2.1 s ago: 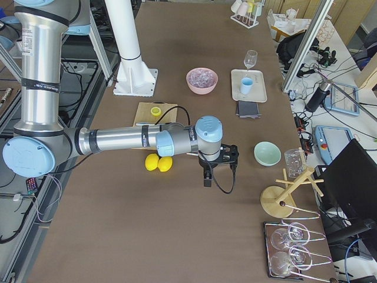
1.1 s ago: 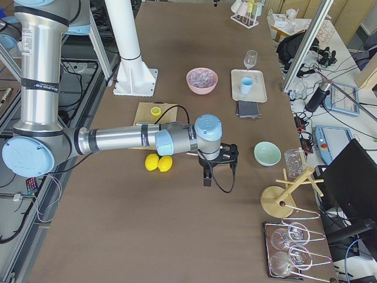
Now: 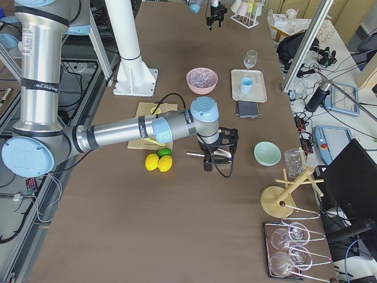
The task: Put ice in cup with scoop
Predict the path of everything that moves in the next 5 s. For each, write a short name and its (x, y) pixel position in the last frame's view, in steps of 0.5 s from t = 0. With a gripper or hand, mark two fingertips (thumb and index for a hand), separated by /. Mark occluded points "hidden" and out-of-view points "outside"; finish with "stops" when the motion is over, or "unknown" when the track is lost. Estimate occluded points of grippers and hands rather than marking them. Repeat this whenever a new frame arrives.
human hand: outside (371, 45)/(375, 47) (352, 54)/(349, 54) (348, 57)/(344, 56) stops
robot's left gripper: (219, 28)/(211, 31) (216, 36)/(207, 37) (212, 46)/(201, 46) (207, 54)/(196, 54) (206, 61)/(194, 61) (206, 66)/(194, 67) (203, 71)/(191, 71) (207, 72)/(195, 73) (210, 71)/(198, 72) (209, 73)/(197, 73) (210, 75)/(197, 76)
robot's right gripper: (212, 151)/(210, 170) (211, 139)/(208, 156) (205, 143)/(203, 160) (201, 144)/(200, 160) (198, 144)/(197, 159) (197, 144)/(196, 159) (197, 146)/(194, 160) (193, 149)/(191, 162) (192, 152)/(190, 159) (191, 154)/(191, 157) (188, 150)/(188, 154)

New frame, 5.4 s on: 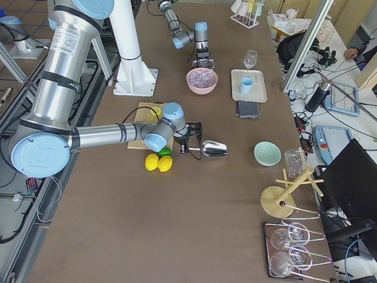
metal scoop: (210, 149) (214, 133) (217, 118) (214, 106) (209, 96) (205, 85) (204, 81) (203, 77) (202, 76) (200, 78) (199, 79)
robot's right gripper: (187, 148)/(188, 151) (194, 139)/(196, 142) (201, 128)/(204, 131) (197, 108)/(200, 110) (198, 98)/(202, 99) (193, 90)/(197, 91) (194, 83)/(198, 84) (196, 77)/(200, 78) (195, 77)/(199, 78) (193, 79)/(196, 79) (192, 79)/(195, 79)

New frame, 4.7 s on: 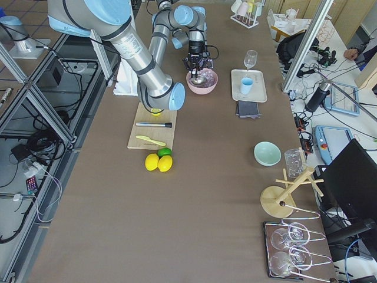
metal scoop: (199, 78) (199, 79) (199, 79) (200, 79) (200, 79) (200, 78) (201, 78) (202, 78) (204, 77) (205, 77) (207, 77)
robot's right gripper: (192, 79)/(196, 79) (192, 79)/(196, 79) (195, 80)/(198, 80) (196, 82)/(199, 82) (196, 84)/(199, 84) (195, 87)/(199, 86) stops

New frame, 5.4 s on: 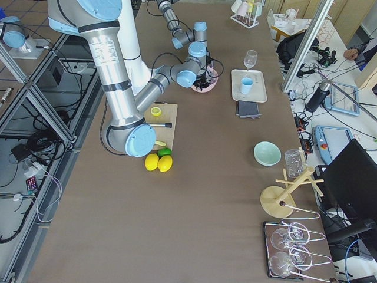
metal scoop: (208, 77) (219, 78) (230, 80) (238, 82) (240, 82) (240, 83) (239, 83) (239, 82) (240, 81) (241, 84) (241, 89)
robot's left gripper: (209, 76)/(197, 77) (209, 75)/(197, 76) (208, 69)/(196, 70) (208, 65)/(196, 65) (211, 51)/(199, 51) (216, 36)/(204, 37) (224, 13)/(215, 16) outside/(211, 2) outside stops
robot's right gripper: (199, 89)/(202, 90) (205, 88)/(208, 89) (215, 87)/(218, 89) (223, 90)/(225, 92) (226, 89)/(228, 91) (227, 86)/(230, 88) (226, 87)/(229, 88) (227, 83)/(230, 85) (229, 83)/(232, 85) (228, 78)/(231, 80) (225, 85)/(228, 87)

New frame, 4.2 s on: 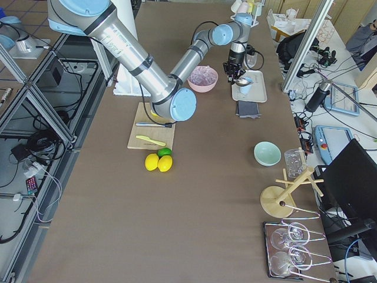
metal scoop: (241, 81) (241, 86) (240, 91) (241, 110) (239, 136) (234, 158) (228, 168) (223, 171) (222, 172) (219, 174) (219, 175)
robot's right gripper: (229, 81)/(232, 83) (227, 79)/(230, 81) (226, 90)/(228, 92) (223, 109)/(224, 112) (214, 136)/(214, 140) (207, 153)/(206, 157) (204, 162)/(204, 166) (200, 164)/(200, 168) (198, 165)/(198, 172) (199, 159)/(197, 175) (204, 160)/(203, 177)

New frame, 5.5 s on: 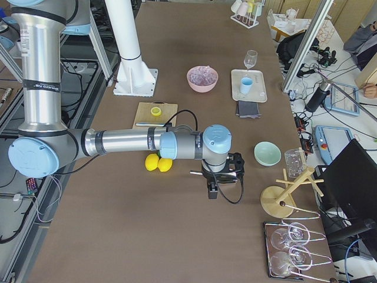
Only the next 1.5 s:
robot's right gripper: (209, 174)/(211, 194) (203, 183)/(204, 205) stops

